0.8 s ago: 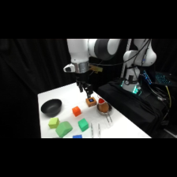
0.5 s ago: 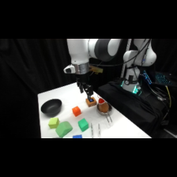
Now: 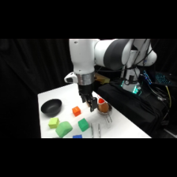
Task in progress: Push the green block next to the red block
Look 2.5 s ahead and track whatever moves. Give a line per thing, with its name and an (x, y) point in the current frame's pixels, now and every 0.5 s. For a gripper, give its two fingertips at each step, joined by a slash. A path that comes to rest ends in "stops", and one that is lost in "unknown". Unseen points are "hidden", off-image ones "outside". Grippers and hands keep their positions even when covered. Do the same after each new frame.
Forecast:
green cube block: (83, 125) (83, 125) (83, 125) (83, 125) (82, 123) (77, 116)
red-orange cube block: (77, 111) (77, 111) (77, 111) (77, 111) hidden (74, 106)
robot gripper: (84, 102)/(92, 111) (86, 119)/(95, 131) (87, 129)/(95, 139) (88, 138)/(94, 144) (85, 134)/(87, 136) (78, 124)/(79, 126)

